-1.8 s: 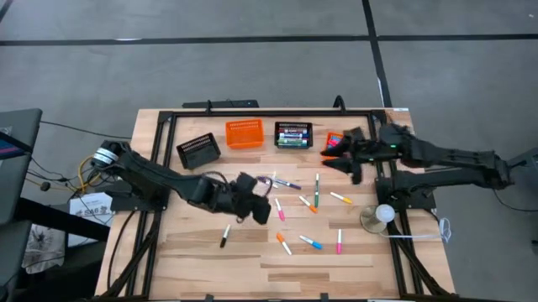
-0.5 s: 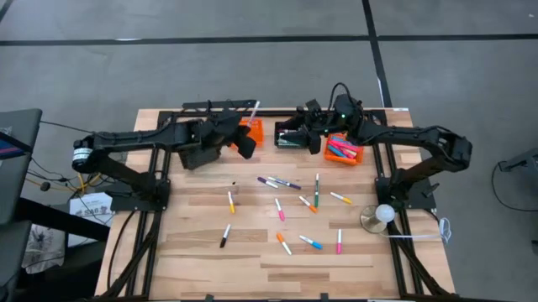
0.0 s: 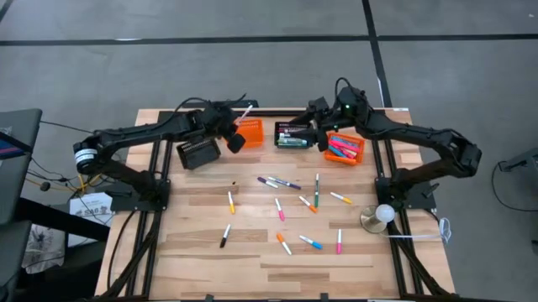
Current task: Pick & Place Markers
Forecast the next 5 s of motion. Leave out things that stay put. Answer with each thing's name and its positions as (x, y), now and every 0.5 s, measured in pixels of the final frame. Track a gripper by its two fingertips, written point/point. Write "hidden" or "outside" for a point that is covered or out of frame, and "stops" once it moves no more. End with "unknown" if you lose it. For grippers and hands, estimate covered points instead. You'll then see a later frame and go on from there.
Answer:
slim pink pen: (241, 117) (253, 118) (251, 127) (250, 127) (248, 129) (249, 137) stops
robot's left gripper: (237, 126)/(238, 127) (246, 124)/(247, 126) (242, 132)/(243, 134) (240, 132)/(240, 134) (238, 133)/(239, 135) (237, 130)/(239, 137) (252, 139)/(257, 147) (261, 166)/(266, 176) (256, 174)/(261, 182) (258, 166)/(264, 173) (255, 167)/(261, 174)
robot's right gripper: (291, 134)/(289, 124) (305, 136)/(304, 124) (316, 130)/(317, 117) (321, 131)/(321, 118) (321, 131)/(321, 118) (321, 131)/(321, 118) (321, 134)/(321, 121) (321, 135)/(322, 124) (319, 164)/(322, 153) (315, 187)/(323, 181) (316, 188)/(326, 183)

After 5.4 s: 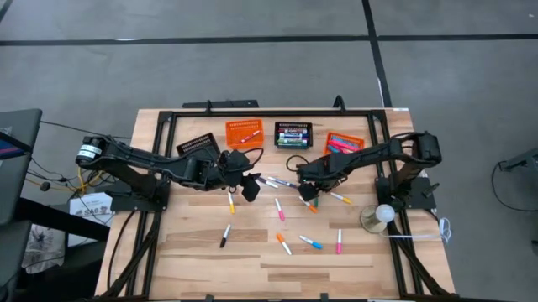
slim green pen: (317, 190) (318, 190) (321, 191) (324, 191) (326, 192) (325, 192) (322, 187) (310, 170) (292, 150) (286, 146) (285, 146)
robot's left gripper: (256, 167)/(261, 174) (256, 168)/(262, 175) (256, 169)/(262, 177) (256, 169)/(262, 177) (256, 169)/(262, 177) (256, 169)/(262, 178) (256, 169)/(262, 178) (256, 169)/(261, 178) (260, 161)/(266, 169) (261, 140)/(264, 145) (266, 133)/(268, 136)
robot's right gripper: (313, 192)/(324, 187) (316, 189)/(323, 185) (319, 181)/(319, 180) (318, 186)/(322, 183) (320, 190)/(328, 184) (320, 189)/(325, 186) (319, 186)/(320, 185) (307, 168)/(308, 168) (289, 147)/(290, 147) (284, 141)/(284, 141) (282, 138)/(282, 137)

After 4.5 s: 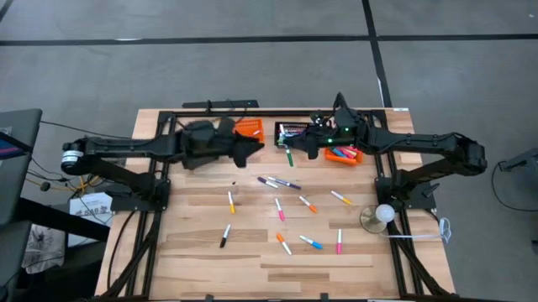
slim green pen: (286, 146) (285, 146) (284, 145) (282, 145) (281, 145) (276, 146) (267, 149) (271, 147) (271, 146) (269, 144) (266, 139)
robot's left gripper: (261, 140)/(264, 145) (266, 133)/(268, 136) (276, 133)/(278, 135) (278, 132)/(280, 134) (278, 132)/(281, 134) (278, 130)/(280, 132) (278, 133)/(279, 135) (273, 131)/(275, 133) (274, 133)/(275, 133) (273, 128)/(273, 129) (269, 121)/(270, 122)
robot's right gripper: (284, 141)/(284, 141) (282, 138)/(282, 137) (281, 141)/(281, 140) (280, 141)/(280, 140) (279, 139)/(279, 139) (279, 140)/(279, 139) (265, 145)/(265, 144) (269, 142)/(269, 141) (269, 142)/(269, 141) (270, 151)/(270, 149) (272, 156)/(272, 155)

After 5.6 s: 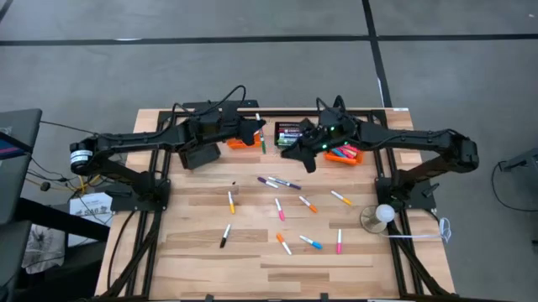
slim green pen: (261, 133) (250, 124) (246, 128) (247, 132) (247, 135) stops
robot's left gripper: (265, 120)/(266, 121) (253, 116)/(254, 117) (254, 117)/(255, 118) (251, 121)/(251, 123) (254, 125)/(255, 128) (255, 125)/(256, 129) (257, 117)/(261, 124) (272, 146)/(276, 153) (275, 174)/(278, 181) (267, 175)/(273, 179) (248, 196)/(255, 196)
robot's right gripper: (281, 155)/(281, 153) (301, 132)/(302, 130) (306, 117)/(306, 115) (316, 104)/(317, 102) (329, 120)/(329, 118) stops

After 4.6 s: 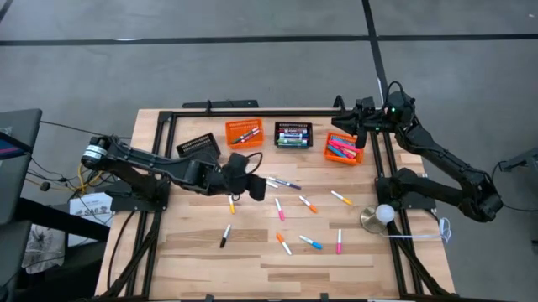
robot's left gripper: (260, 176)/(266, 179) (243, 200)/(251, 201) (252, 190)/(259, 190) (279, 179)/(284, 183) (284, 169)/(287, 175) (296, 177)/(298, 184) (293, 182)/(294, 189) (291, 180)/(292, 187) (286, 183)/(287, 190) (287, 180)/(289, 187) (288, 179)/(290, 186)

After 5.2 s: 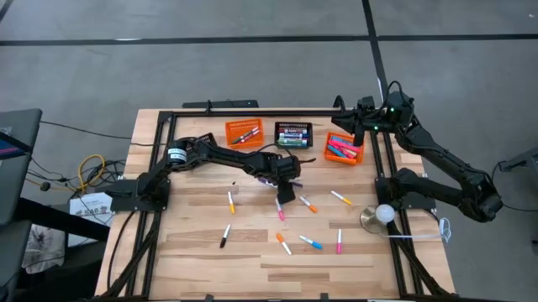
slim purple pen: (286, 183) (287, 182) (288, 182) (286, 176) (283, 171) (276, 164) (256, 146) (245, 124) (244, 128) stops
robot's left gripper: (288, 179)/(290, 186) (291, 179)/(293, 184) (294, 179)/(294, 182) (297, 170)/(298, 173) (293, 159)/(294, 161) (286, 168)/(286, 169) (272, 152)/(273, 154) (256, 118)/(258, 120) (250, 123)/(251, 125) (250, 129)/(251, 130) (251, 130)/(252, 132)

